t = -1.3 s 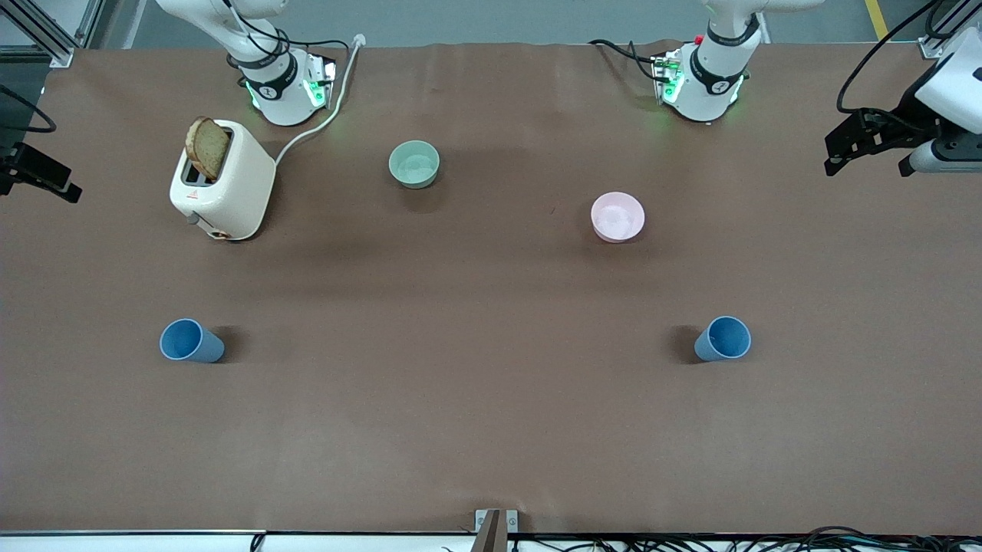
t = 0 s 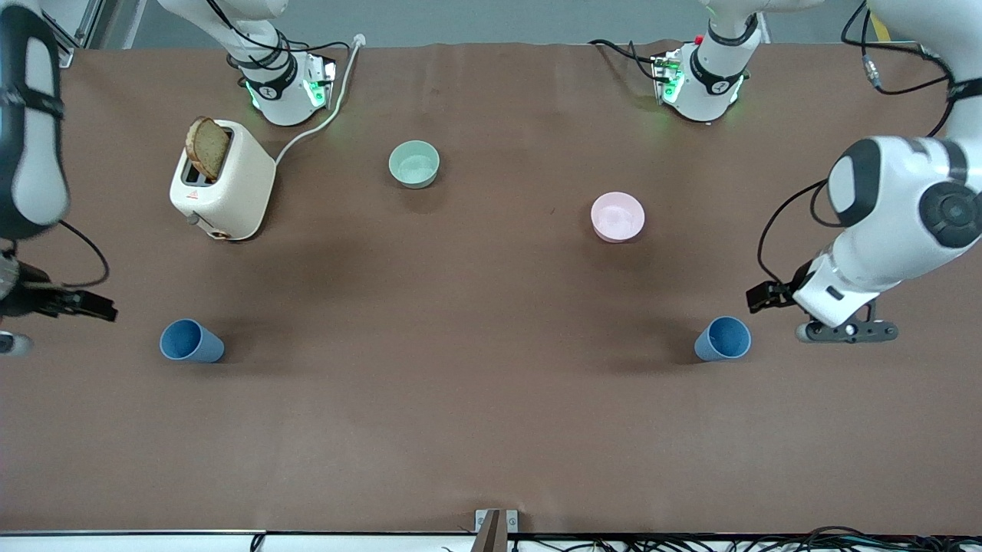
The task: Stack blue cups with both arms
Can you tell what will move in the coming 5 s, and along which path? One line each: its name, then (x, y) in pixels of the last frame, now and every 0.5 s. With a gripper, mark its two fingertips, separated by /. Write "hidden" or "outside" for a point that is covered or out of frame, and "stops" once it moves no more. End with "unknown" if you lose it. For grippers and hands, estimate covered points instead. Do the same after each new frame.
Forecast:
blue cup: (190, 340) (190, 340) (191, 341) (196, 341) (215, 339) (234, 336) (265, 331) (363, 307) (460, 284) (497, 273) (499, 275)
blue cup: (723, 339) (723, 339) (721, 339) (701, 335) (632, 319) (562, 302) (503, 288) stops
robot's left gripper: (753, 309)/(802, 309) (729, 335)/(767, 335) (734, 339)/(746, 339) (729, 341)/(731, 341) (623, 310)/(625, 310) (534, 284)/(536, 283) (517, 283)/(523, 282) (519, 300)/(555, 288) (683, 285)/(739, 270) (780, 233)/(845, 225) (842, 192)/(912, 191)
robot's right gripper: (60, 312)/(112, 317) (131, 339)/(176, 341) (162, 341)/(185, 342) (175, 343)/(176, 343) (130, 345)/(132, 345) (143, 349)/(144, 350) (263, 324)/(265, 325) (386, 270)/(388, 271) (452, 275)/(454, 275) (485, 270)/(487, 271) (483, 272)/(485, 273)

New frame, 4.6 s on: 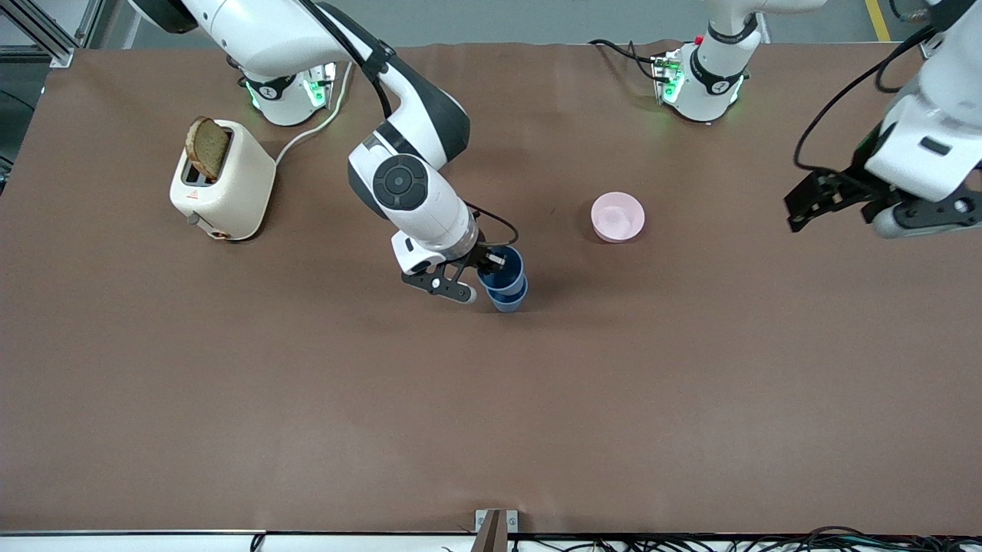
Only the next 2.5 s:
robot's left gripper: (796, 225)/(863, 218) (846, 186)/(916, 186) (831, 178)/(900, 179) (826, 176)/(894, 178) (815, 173)/(882, 176) (816, 173)/(884, 175)
robot's right gripper: (486, 269)/(488, 269) (483, 273)/(484, 273) (472, 270)/(494, 276) (355, 261)/(404, 279) (69, 236)/(133, 253) (4, 223)/(71, 232)

